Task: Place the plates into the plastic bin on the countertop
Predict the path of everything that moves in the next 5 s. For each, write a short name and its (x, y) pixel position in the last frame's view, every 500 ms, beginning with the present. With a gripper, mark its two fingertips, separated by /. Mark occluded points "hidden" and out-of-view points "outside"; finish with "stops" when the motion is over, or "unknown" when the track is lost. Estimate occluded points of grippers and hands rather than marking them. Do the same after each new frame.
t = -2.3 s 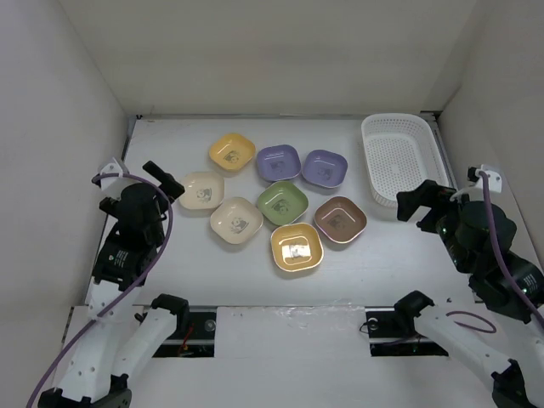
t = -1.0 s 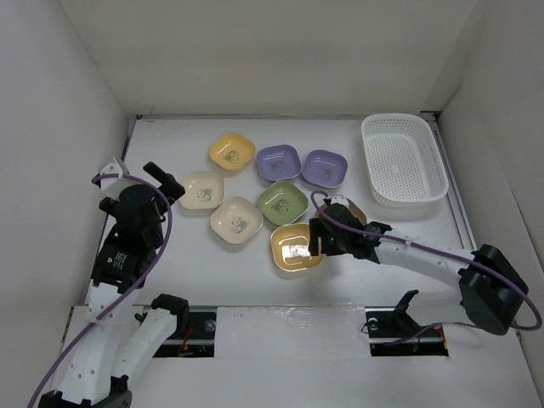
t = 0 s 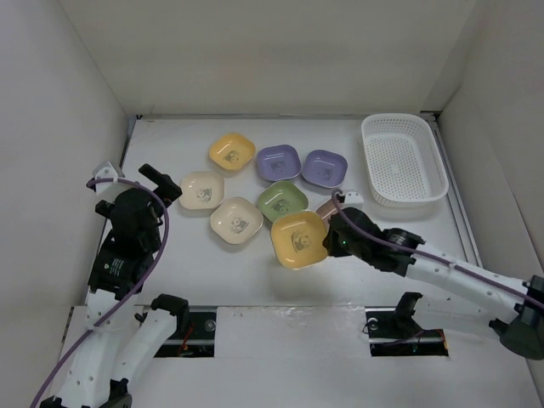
yellow plate: (300, 240) (369, 155) (397, 148) stops
purple plate: (325, 168) (325, 168) (325, 168) (325, 168) (325, 168) (325, 168) (325, 168) (325, 168) (328, 164) (376, 127) (393, 130)
robot's left gripper: (138, 198)/(167, 175) (154, 194)/(184, 175) (164, 191)/(194, 175) stops
robot's right gripper: (325, 242)/(325, 242) (395, 161)/(395, 161) (415, 170)/(415, 170) (401, 150)/(413, 159) (344, 126)/(372, 132) (318, 174)/(340, 176) (330, 171)/(351, 176) (344, 175)/(350, 177) (349, 171)/(349, 171) (386, 132)/(386, 132) (423, 150)/(423, 150)

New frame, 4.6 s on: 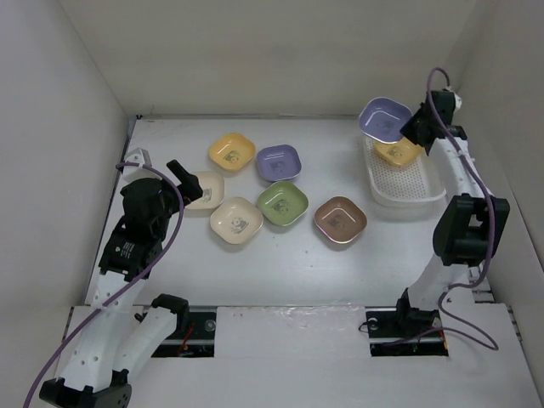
purple plate: (385, 120) (394, 132) (398, 142) hidden (398, 145) stops
brown plate: (340, 219) (340, 219) (340, 219) (340, 219) (340, 219) (340, 219) (347, 225) (345, 209) (380, 163) (408, 144) (402, 144)
robot's right gripper: (404, 132)/(404, 132) (420, 151)/(420, 151) (415, 148)/(415, 149) (405, 135)/(425, 152) (332, 192)/(357, 197) (349, 220)/(375, 229) (369, 231)/(376, 234) (367, 219)/(367, 219) (407, 158)/(407, 158) (428, 149)/(428, 149) (412, 138)/(428, 154)

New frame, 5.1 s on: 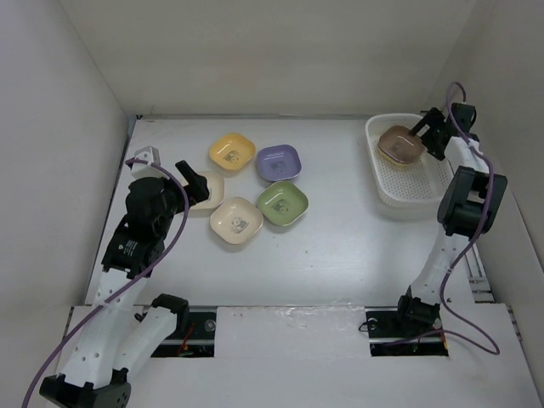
green plate: (282, 203) (282, 203) (282, 203) (322, 183) (362, 163) (393, 146) (396, 145) (400, 144) stops
robot's left gripper: (173, 189)/(204, 178) (173, 189)/(204, 178) (173, 189)/(204, 178) (172, 189)/(203, 177) (172, 189)/(203, 178) (173, 189)/(204, 178) (173, 189)/(204, 178) (172, 189)/(203, 178) (172, 189)/(203, 178) (166, 193)/(197, 178) (164, 199)/(194, 182)
robot's right gripper: (409, 133)/(427, 149) (310, 137)/(335, 135) (289, 200)/(308, 194) (302, 208)/(302, 208) (342, 183)/(342, 183) (409, 152)/(409, 152) (418, 148)/(418, 148) (413, 143)/(421, 158) (321, 105)/(346, 112) (293, 159)/(315, 159) (304, 163)/(308, 163)

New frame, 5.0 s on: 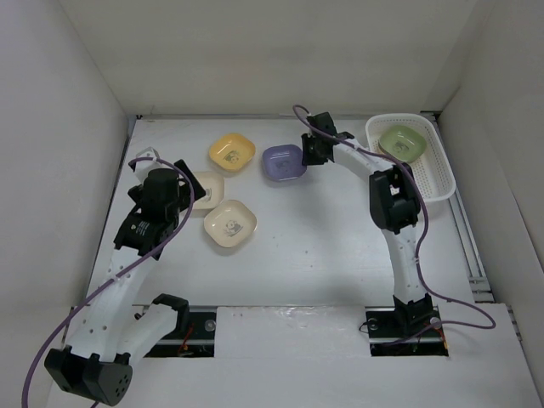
purple plate: (285, 162) (332, 152) (379, 142) (411, 137) (407, 139) (404, 142) stops
cream plate: (230, 224) (230, 224) (230, 224) (230, 224) (230, 224) (230, 224) (232, 224) (250, 229) (337, 169) (404, 132) (413, 129)
robot's left gripper: (164, 199)/(194, 182) (163, 199)/(194, 182) (164, 198)/(195, 182) (166, 198)/(196, 182) (167, 197)/(198, 182) (156, 202)/(183, 181) (135, 207)/(159, 181) (137, 207)/(161, 181) (141, 204)/(166, 179) (144, 201)/(170, 178) (145, 200)/(171, 177)
robot's right gripper: (304, 164)/(308, 164) (318, 164)/(318, 164) (421, 134)/(421, 134) (425, 150)/(425, 150) (413, 135)/(432, 152) (274, 166)/(298, 158) (251, 226)/(268, 214) (259, 221)/(259, 221) (368, 159)/(368, 159) (421, 153)/(421, 153) (421, 148)/(421, 148)

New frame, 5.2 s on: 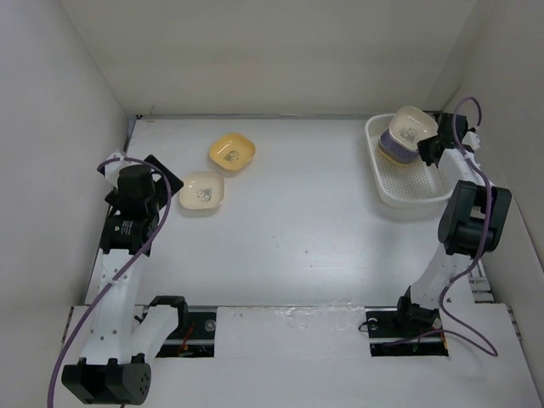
cream plate: (413, 128) (409, 134) (405, 139) stops
cream plate: (201, 190) (201, 190) (201, 190) (202, 192) (204, 197) (207, 194) (243, 181) (257, 183) (329, 151) (414, 133) (408, 136)
robot's left gripper: (146, 199)/(171, 176) (146, 198)/(172, 175) (144, 199)/(170, 176) (161, 210)/(184, 189) (183, 220)/(190, 211) (182, 209)/(182, 208) (217, 187)/(218, 187) (231, 184)/(232, 183) (212, 172)/(239, 159) stops
robot's right gripper: (421, 150)/(421, 150) (412, 138)/(419, 156) (322, 113)/(346, 122) (260, 176)/(284, 171) (288, 169)/(313, 159) (278, 187)/(300, 175) (276, 181)/(298, 167) (276, 178)/(276, 178) (352, 147)/(352, 147) (423, 156)/(423, 156) (421, 147)/(421, 147)

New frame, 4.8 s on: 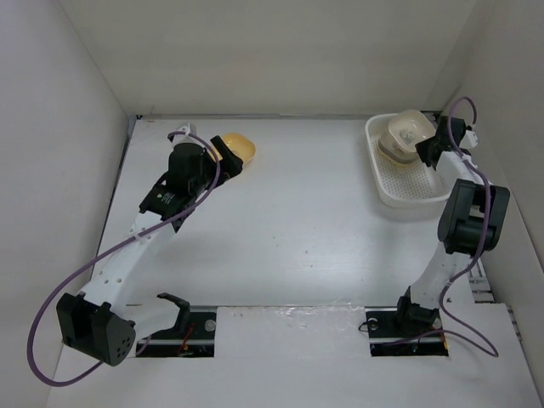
cream plate: (412, 132) (404, 140) stops
yellow plate: (232, 151) (232, 151) (232, 151) (239, 141) (241, 139) (241, 142) (242, 148) (266, 158) (289, 175) (337, 154) (396, 136)
robot's left gripper: (214, 174)/(241, 160) (215, 176)/(242, 162) (203, 193)/(224, 173) (209, 178)/(226, 158) (212, 158)/(228, 138) (216, 159)/(229, 142) (223, 151)/(223, 151) (245, 157)/(246, 157) (271, 175)/(271, 175) (245, 174)/(272, 164) (207, 190)/(237, 179)
robot's right gripper: (420, 151)/(420, 151) (413, 140)/(420, 152) (374, 117)/(395, 136) (338, 150)/(363, 161) (332, 154)/(357, 163) (331, 154)/(356, 163) (330, 156)/(354, 164) (307, 167)/(332, 165) (306, 177)/(322, 175) (348, 160)/(348, 160) (426, 139)/(426, 139)

